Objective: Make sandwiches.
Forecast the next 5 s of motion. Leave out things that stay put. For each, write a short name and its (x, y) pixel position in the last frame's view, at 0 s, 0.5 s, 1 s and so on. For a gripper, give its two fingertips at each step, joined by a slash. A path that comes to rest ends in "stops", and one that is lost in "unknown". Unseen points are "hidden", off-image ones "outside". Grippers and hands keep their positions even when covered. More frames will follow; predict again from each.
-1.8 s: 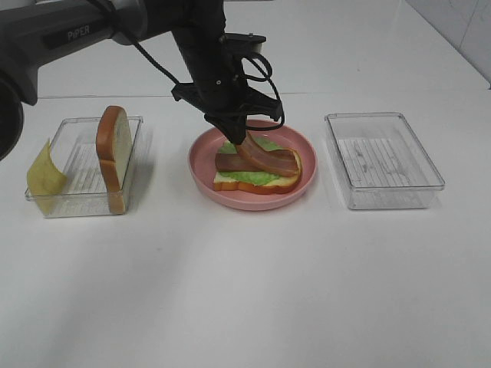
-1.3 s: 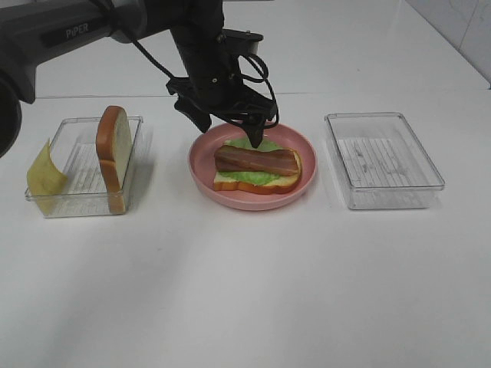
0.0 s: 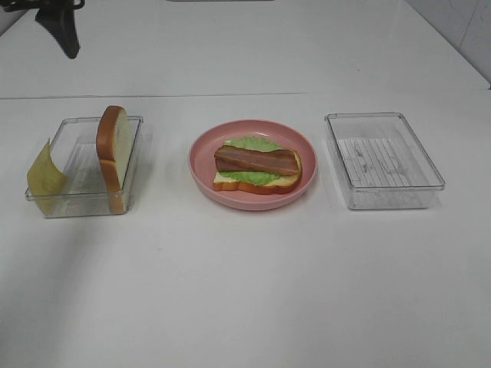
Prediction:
yellow cheese slice: (46, 178) (46, 178) (46, 178) (46, 178) (46, 178) (45, 177) (42, 176) (38, 156) (30, 107) (22, 58) (67, 24)
black robot gripper: (71, 57)/(75, 57) (65, 115)/(71, 114) (57, 153)/(62, 152) (42, 166)/(48, 165) (44, 167)/(49, 166) (30, 167)/(45, 167) (3, 167)/(30, 167) (6, 167)/(28, 167) outside outside outside

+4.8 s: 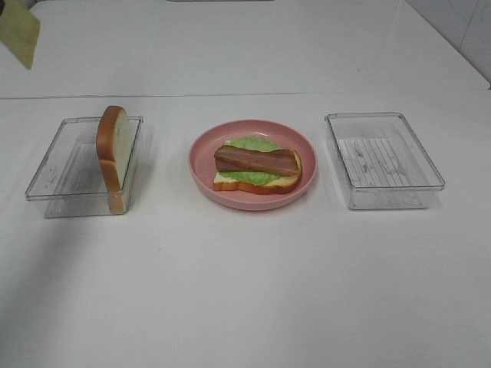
yellow cheese slice: (18, 29) (140, 17) (224, 72) (274, 129) (278, 150) (268, 152) (259, 155) (253, 156) stops
black robot gripper: outside outside outside (264, 123)/(269, 119) (260, 134)/(273, 132) (233, 113)/(264, 113) (205, 92)/(255, 95) (183, 55)/(248, 59) (78, 44)/(152, 47) (74, 108)/(146, 110) (76, 135)/(145, 140)

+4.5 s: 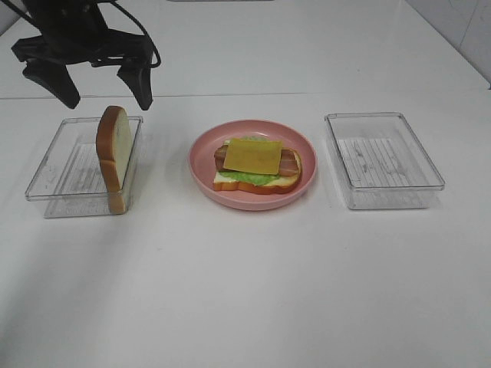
white bread slice: (114, 158) (114, 158) (112, 158) (108, 159) (109, 152) (116, 117) (122, 82) (145, 57) (230, 82) (255, 119) (260, 138)
black robot gripper: (74, 108)/(146, 110) (76, 135)/(145, 140) (84, 151)/(135, 158) (97, 151)/(117, 156) (98, 144)/(118, 149) (103, 111)/(122, 113) (108, 77)/(127, 76) (130, 54)/(149, 50) (216, 84)/(230, 74) (241, 124)/(253, 112) (246, 142)/(258, 131)

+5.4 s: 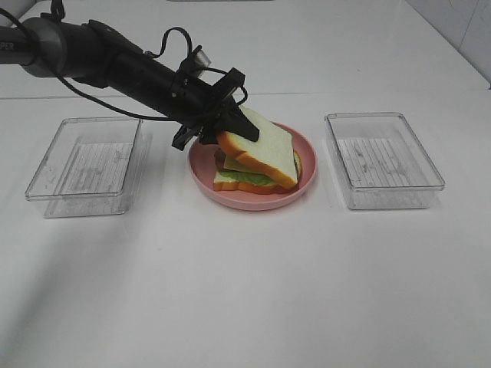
white bread slice: (258, 146) (252, 153) (249, 156) stops
black robot gripper: (245, 151)/(257, 140) (224, 154)/(257, 131) (177, 107)/(226, 97) (79, 44)/(140, 47) (0, 58)/(39, 59) (0, 95)/(3, 96) outside outside outside outside outside

